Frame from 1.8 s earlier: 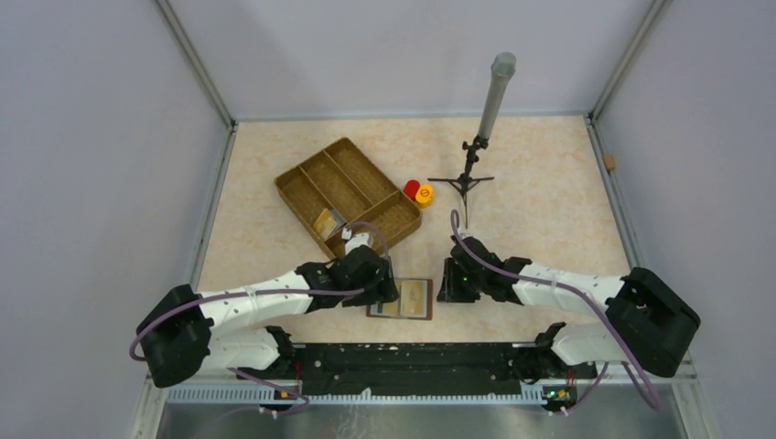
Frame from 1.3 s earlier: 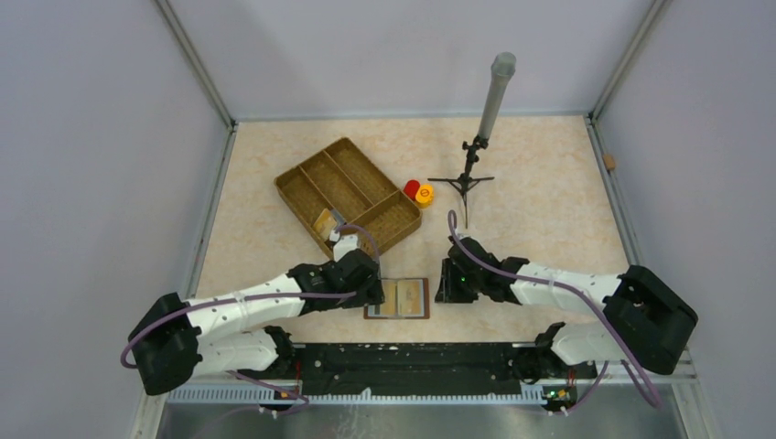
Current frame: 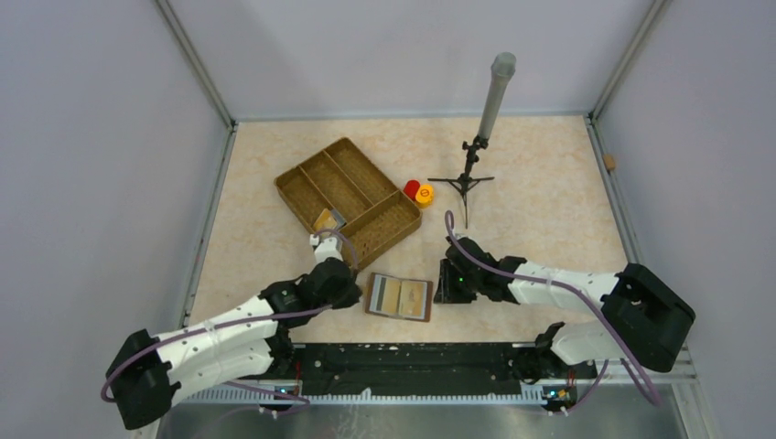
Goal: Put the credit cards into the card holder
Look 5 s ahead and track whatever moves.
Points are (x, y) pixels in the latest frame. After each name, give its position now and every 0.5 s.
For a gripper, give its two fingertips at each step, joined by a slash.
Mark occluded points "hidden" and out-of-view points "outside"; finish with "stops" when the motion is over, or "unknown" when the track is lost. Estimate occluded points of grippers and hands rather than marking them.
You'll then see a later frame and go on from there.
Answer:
brown card holder: (399, 297) (407, 295) (414, 293) (419, 292) (421, 292) (422, 292) (417, 292) (409, 291) stops
robot's left gripper: (359, 291)/(359, 291) (375, 287)/(375, 287) (391, 288)/(391, 288) (400, 285)/(400, 285) (406, 284)/(406, 284) (411, 283)/(411, 283) (400, 279)/(400, 279) (361, 290)/(370, 288) (328, 265)/(359, 256) (310, 234)/(341, 223) (308, 219)/(338, 207)
robot's right gripper: (435, 299)/(442, 299) (434, 298)/(441, 298) (433, 298)/(440, 298) (433, 298)/(439, 298) (433, 298)/(439, 298) (433, 298)/(439, 298) (434, 297)/(441, 298) (435, 297)/(445, 297) (437, 278)/(457, 277) (415, 252)/(437, 247) (388, 236)/(410, 228)

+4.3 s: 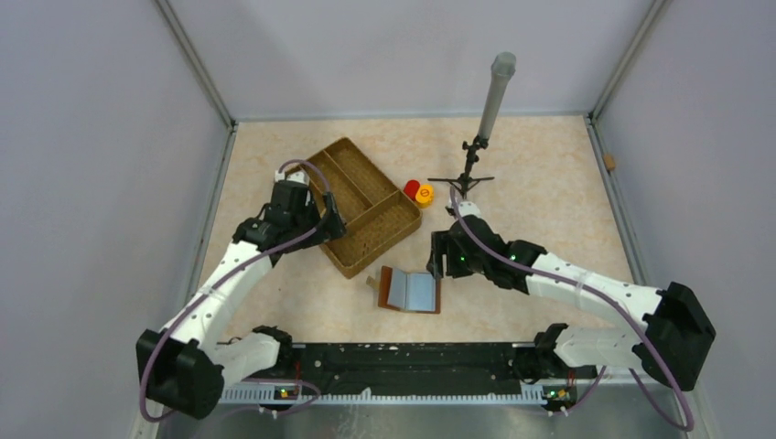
robot's left gripper: (312, 240)/(343, 230) (317, 221)/(347, 211) (284, 208)/(312, 192) (271, 205)/(298, 187) (273, 205)/(300, 187) (274, 205)/(301, 187) (275, 205)/(302, 187) stops
robot's right gripper: (428, 266)/(450, 262) (404, 247)/(426, 240) (348, 220)/(368, 209) (327, 225)/(345, 213) (328, 224)/(345, 213) (329, 223)/(343, 213) (331, 216)/(339, 211) (326, 220)/(339, 211) (329, 220)/(342, 211) (330, 216)/(338, 210) (327, 211)/(332, 207)

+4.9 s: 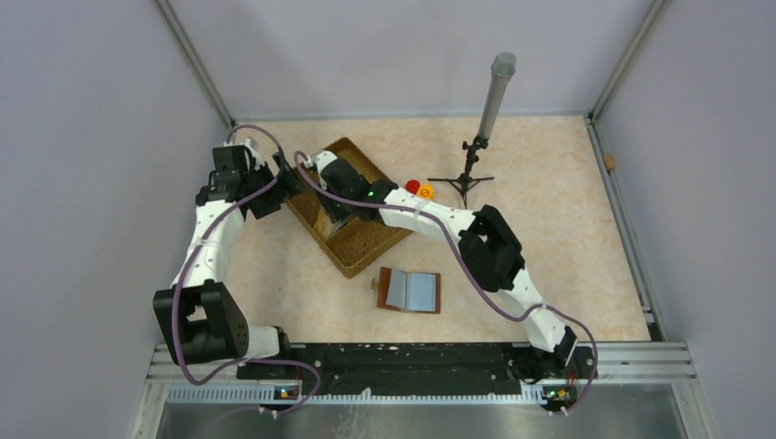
gold credit card with black stripe: (325, 221) (325, 221) (326, 220) (330, 219) (331, 218) (330, 218) (329, 217) (329, 218) (335, 212) (349, 210) (363, 217)
robot's left gripper: (280, 206)/(306, 189) (281, 207)/(307, 190) (281, 207)/(307, 190) (281, 207)/(307, 190) (281, 207)/(307, 190) (281, 207)/(307, 190) (282, 207)/(307, 190) (282, 207)/(307, 190) (284, 206)/(309, 190) (296, 199)/(320, 188) (328, 214)/(350, 212)
robot's right gripper: (327, 212)/(334, 207) (325, 215)/(331, 210) (326, 214)/(331, 210) (333, 208)/(337, 205) (330, 206)/(337, 200) (337, 211)/(343, 207) (338, 211)/(341, 209) (336, 212)/(336, 212) (341, 206)/(341, 206) (353, 191)/(353, 191) (369, 213)/(369, 213)

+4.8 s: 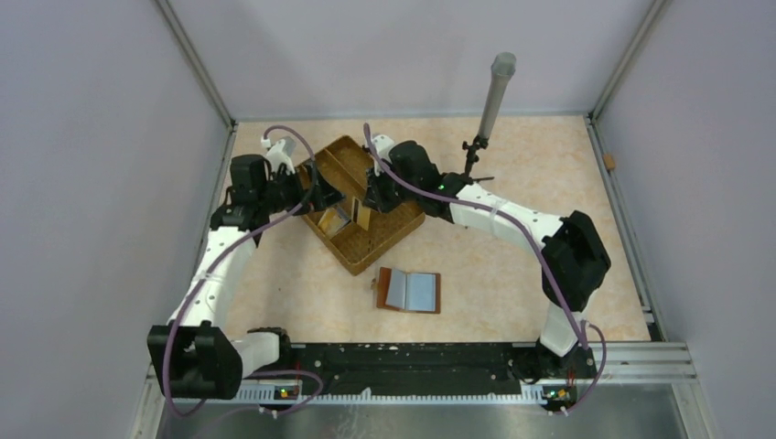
gold credit card with black stripe: (360, 215) (369, 223) (374, 224) (375, 231) (384, 245) (401, 268) (408, 287) (401, 291) (400, 292) (404, 291) (406, 288)
robot's left gripper: (320, 200)/(343, 195) (335, 223)/(354, 228) (347, 220)/(362, 232) (364, 228)/(371, 238) (382, 242)/(382, 242) (402, 268)/(402, 268) (407, 289)/(407, 289) (400, 292)/(400, 292) (400, 292)/(400, 292) (403, 290)/(403, 290) (406, 285)/(406, 285)
robot's right gripper: (363, 203)/(363, 203) (371, 216)/(371, 216) (376, 213)/(376, 213) (377, 218)/(377, 218) (382, 221)/(386, 217) (427, 251)/(444, 244) (437, 270)/(450, 270) (431, 287)/(442, 287) stops

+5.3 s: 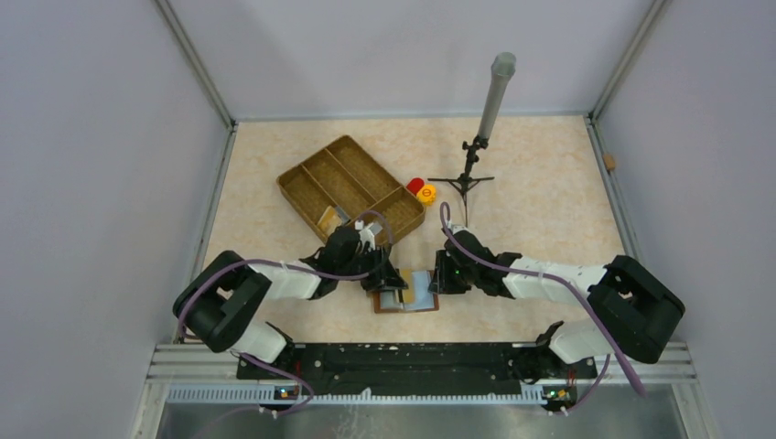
robot's left gripper: (403, 286)/(407, 285) (390, 293)/(402, 290) (390, 292)/(403, 290) (396, 291)/(410, 290) (386, 279)/(405, 284) (392, 267)/(410, 275) (402, 267)/(418, 277) (410, 274)/(424, 285) (412, 276)/(426, 287) (414, 280)/(428, 291) (397, 265)/(419, 272)

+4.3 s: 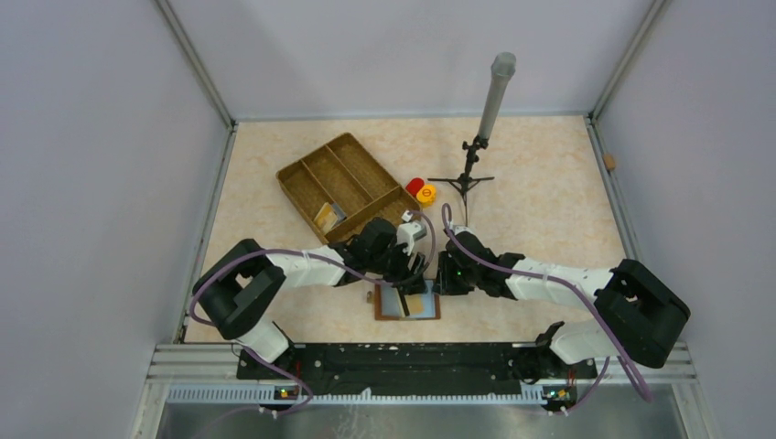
robot's left gripper: (413, 278)/(427, 290) (404, 270)/(423, 281) (392, 284)/(414, 283) (392, 292)/(414, 287) (397, 289)/(419, 284) (398, 286)/(421, 282) (397, 273)/(419, 279) (411, 275)/(431, 285) (419, 280)/(437, 290) (409, 273)/(431, 281) (393, 288)/(417, 287)

